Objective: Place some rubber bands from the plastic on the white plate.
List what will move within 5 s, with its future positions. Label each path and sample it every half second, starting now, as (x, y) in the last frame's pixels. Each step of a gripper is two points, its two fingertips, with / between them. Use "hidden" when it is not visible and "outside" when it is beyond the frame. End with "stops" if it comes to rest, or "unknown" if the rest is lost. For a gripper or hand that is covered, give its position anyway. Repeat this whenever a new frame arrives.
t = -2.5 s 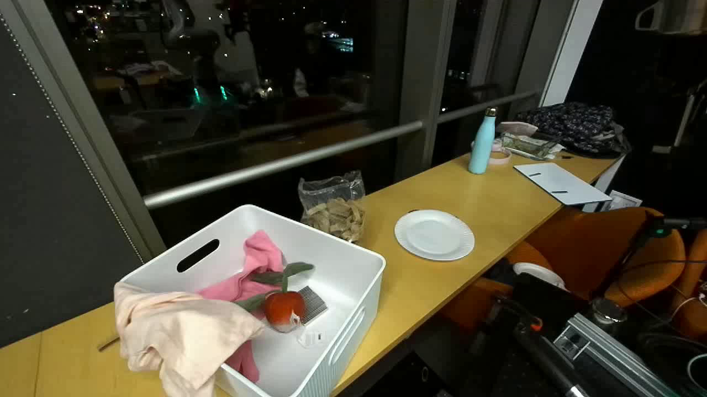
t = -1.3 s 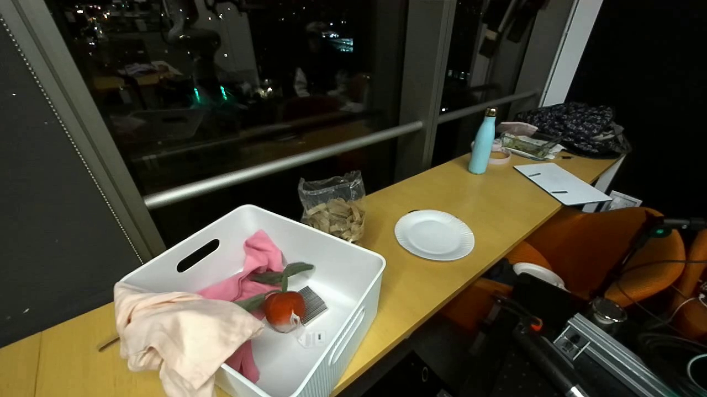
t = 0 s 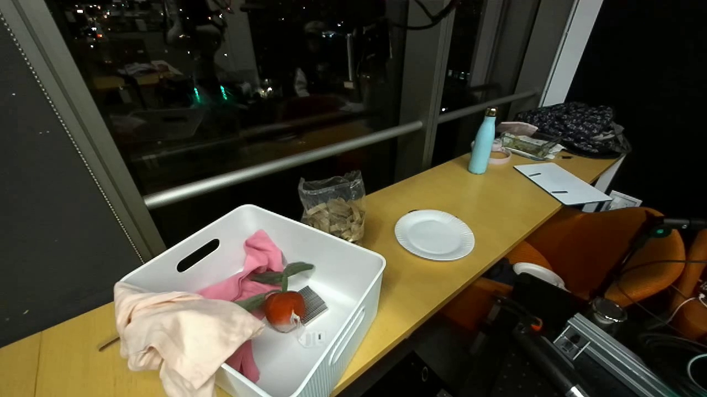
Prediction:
gripper: (382, 85)/(358, 101) (374, 80)/(350, 94) (339, 128)/(315, 144) (322, 153)/(298, 170) (316, 169)/(300, 178) (324, 188)/(323, 189) (334, 206)/(334, 206) (337, 212)/(337, 212) (339, 212)/(333, 215) (353, 210)/(332, 221) (340, 221)/(318, 234)

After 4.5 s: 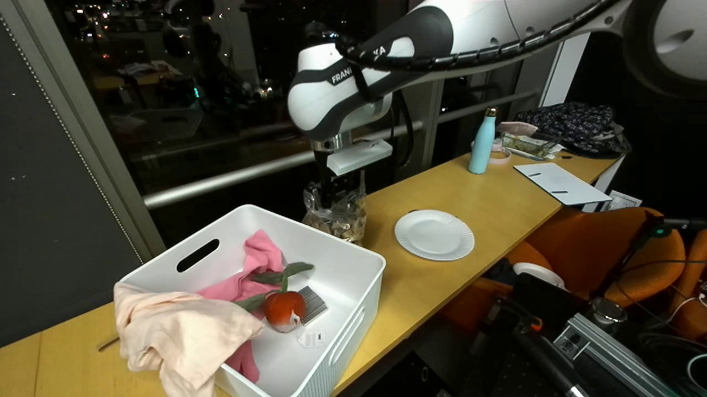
small clump of tan rubber bands: hidden hidden hidden (346, 215) (348, 205) (353, 188) (356, 170) (376, 163) (390, 179) (403, 196) (415, 214)
gripper: (353, 211)/(331, 222) (340, 221)/(318, 234) (337, 227)/(330, 231) (344, 222)/(342, 223) (355, 202)/(353, 203) (363, 183)/(361, 184) (362, 165)/(359, 166) (379, 156)/(376, 157) (404, 171)/(402, 171) (412, 191)/(410, 191) (419, 211)/(417, 211)

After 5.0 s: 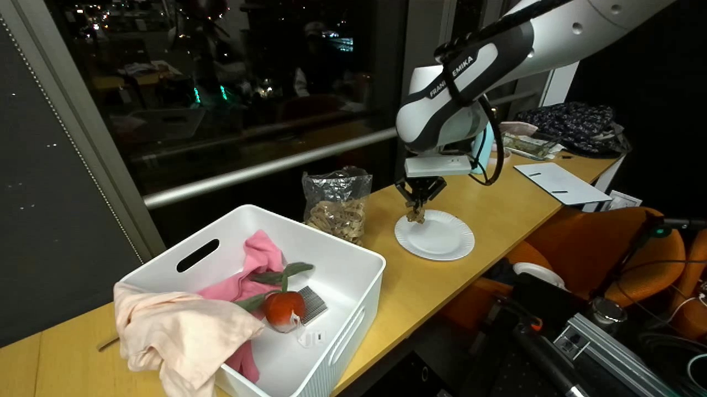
small clump of tan rubber bands: (415, 214) (424, 221) (430, 229) (432, 238) stops
gripper: (419, 211)/(417, 211) (427, 218)/(425, 218) (437, 214)/(428, 214) (450, 208)/(423, 208) (445, 165)/(411, 163) (401, 114)/(384, 112) (340, 137)/(339, 137) (322, 158)/(322, 158) (325, 179)/(324, 179) (337, 193)/(336, 193) (348, 203)/(339, 204)

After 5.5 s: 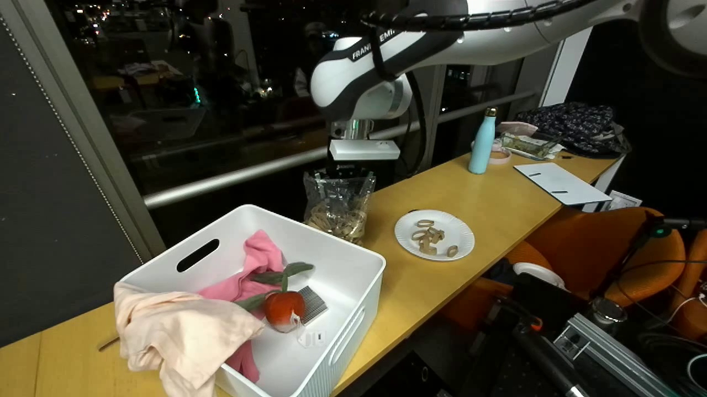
small clump of tan rubber bands: hidden hidden hidden hidden hidden (339, 222) (340, 211) (343, 194) (354, 174) (382, 168) (406, 181)
gripper: (350, 208)/(331, 210) (344, 221)/(322, 224) (348, 228)/(323, 234) (353, 225)/(330, 231) (353, 217)/(325, 223) (344, 223)/(327, 227) (338, 215)/(336, 215) (346, 189)/(344, 189) (360, 171)/(357, 171) (387, 161)/(385, 161) (419, 183)/(417, 184)

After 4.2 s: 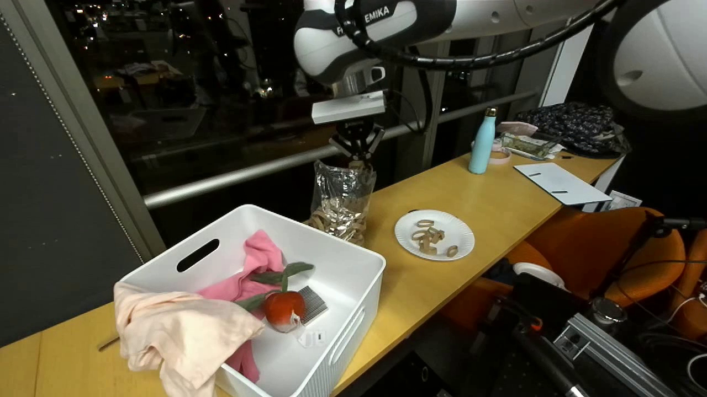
small clump of tan rubber bands: (360, 168) (396, 169) (411, 190) (417, 209) (411, 221) (410, 232) stops
gripper: (367, 166)/(365, 166) (402, 164)/(400, 164) (425, 196)/(423, 196) (418, 204)/(416, 204) (410, 223)/(408, 223) (419, 233)/(405, 231) (431, 226)/(401, 222) (438, 193)/(408, 185) (407, 174)/(379, 162) (385, 184)/(355, 175) (388, 185)/(359, 179)

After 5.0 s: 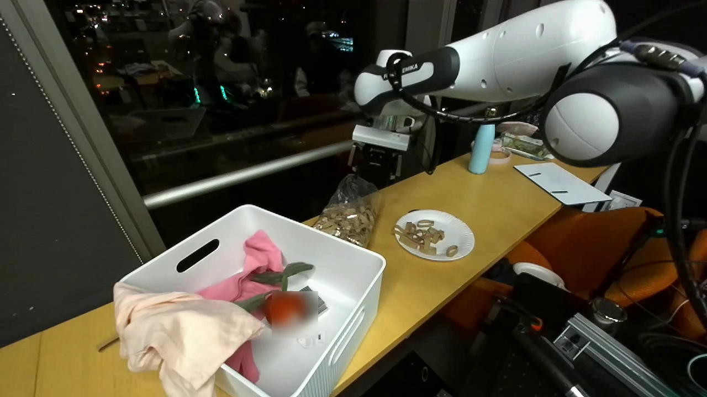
clear plastic bag of rubber bands: (348, 215) (348, 215) (348, 215) (347, 217) (347, 218) (348, 218) (351, 214) (360, 210) (359, 205) (360, 211) (342, 213)
gripper: (388, 185)/(359, 179) (381, 186)/(353, 181) (381, 193)/(353, 189) (374, 194)/(360, 192) (367, 194)/(366, 194) (371, 193)/(371, 193) (377, 180)/(377, 180) (379, 159)/(379, 159) (368, 164)/(367, 164) (356, 176)/(356, 176) (342, 182)/(341, 182)

